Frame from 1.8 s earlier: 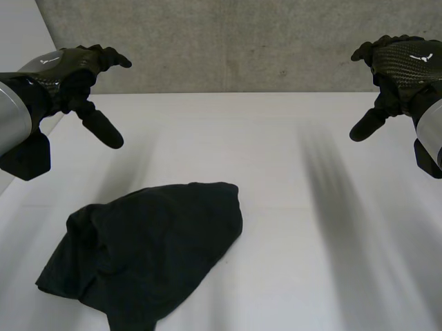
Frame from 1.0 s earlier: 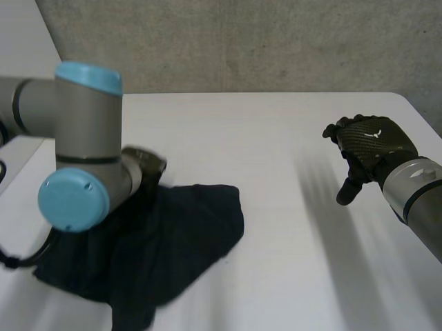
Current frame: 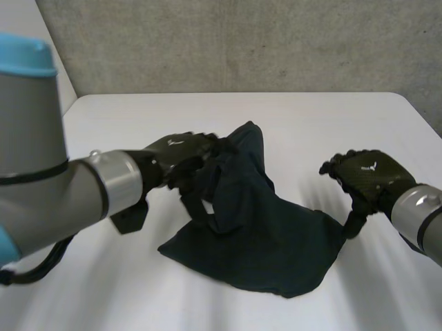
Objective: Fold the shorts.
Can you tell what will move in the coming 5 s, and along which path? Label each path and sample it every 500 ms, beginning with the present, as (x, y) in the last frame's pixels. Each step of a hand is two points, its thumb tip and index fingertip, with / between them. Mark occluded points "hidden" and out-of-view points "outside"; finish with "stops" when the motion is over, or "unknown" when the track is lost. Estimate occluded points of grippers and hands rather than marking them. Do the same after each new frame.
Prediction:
dark shorts: (253, 224) (253, 224) (253, 224) (260, 194) (262, 154) (258, 97) (252, 34) (231, 190) (229, 195) (226, 196) (216, 164)
left gloved robot hand: (205, 221)/(235, 149) (191, 250)/(213, 190) (176, 279)/(191, 231) (170, 234)/(183, 213) (104, 133)/(115, 103) outside outside (131, 193)/(140, 176) (139, 196)/(149, 178) (142, 197)/(153, 180) (117, 169)/(127, 147)
right gloved robot hand: (349, 235)/(321, 172) (338, 254)/(313, 200) (328, 274)/(304, 228) (343, 206)/(329, 178) (395, 90)/(385, 58) outside outside (300, 199)/(284, 176) (317, 229)/(296, 198) (313, 248)/(295, 218) (332, 173)/(316, 152)

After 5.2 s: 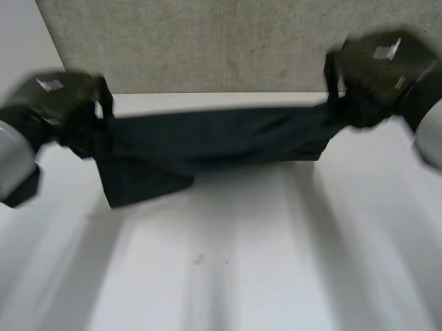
dark shorts: (211, 143) (221, 210) (249, 55) (219, 140) (220, 190) (220, 192) (220, 192) (219, 196) (215, 218) (211, 243) (210, 243)
left gloved robot hand: (100, 150)/(109, 124) (115, 183)/(125, 159) outside (137, 163)/(145, 145) (135, 233)/(153, 181) (137, 273)/(155, 233) (135, 257)/(148, 232) (131, 261)/(146, 238) (130, 265)/(150, 231) (148, 234)/(173, 193) (169, 188)/(185, 171)
right gloved robot hand: (349, 121)/(332, 102) (318, 162)/(303, 143) outside (303, 156)/(292, 134) (311, 241)/(291, 210) (309, 250)/(291, 221) (310, 253)/(291, 224) (313, 254)/(293, 225) (323, 271)/(302, 243) (331, 294)/(307, 268) (329, 292)/(304, 266)

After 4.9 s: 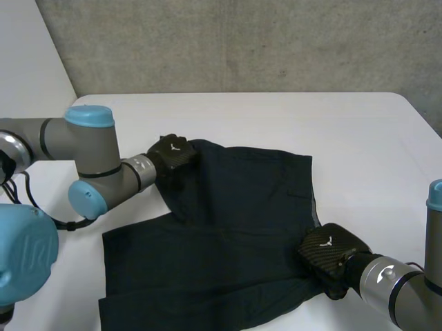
dark shorts: (211, 243) (209, 242) (207, 240) (207, 228) (207, 225) (207, 224) (210, 217) (214, 207) (216, 196) (217, 181) (221, 174)
left gloved robot hand: (175, 186)/(193, 169) (143, 194)/(155, 178) (128, 205)/(144, 167) (111, 255)/(139, 202) (128, 298)/(152, 254) (151, 328)/(167, 300) (139, 300)/(153, 275) (121, 265)/(134, 240) (123, 213)/(135, 191) (152, 152)/(163, 133) (168, 151)/(184, 104)
right gloved robot hand: (329, 292)/(305, 266) (329, 292)/(304, 265) (328, 287)/(304, 258) (317, 237)/(299, 209) (310, 221)/(296, 194) (307, 218)/(294, 191) (310, 221)/(297, 193) (313, 223)/(300, 195) (313, 199)/(300, 175) (303, 153)/(293, 130) (302, 143)/(292, 94)

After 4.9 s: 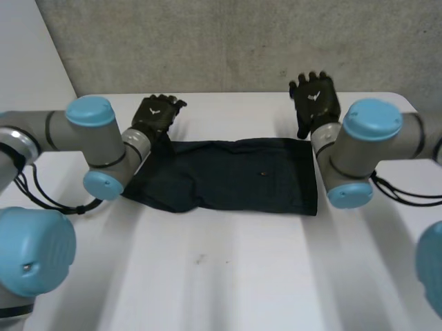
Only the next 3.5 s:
dark shorts: (221, 174) (221, 174) (221, 174) (221, 174) (276, 188) (252, 183) (248, 190) (244, 197)
left gloved robot hand: (169, 152)/(185, 104) (162, 150)/(177, 103) (155, 148)/(170, 101) (143, 156)/(151, 102) (118, 156)/(126, 93) (135, 154)/(148, 84) (167, 178)/(180, 119) (199, 201)/(211, 153)
right gloved robot hand: (302, 136)/(292, 85) (303, 171)/(292, 127) (304, 207)/(293, 169) (305, 216)/(294, 189) (378, 205)/(366, 183) (222, 162)/(204, 176) (252, 178)/(233, 160) (281, 194)/(261, 144)

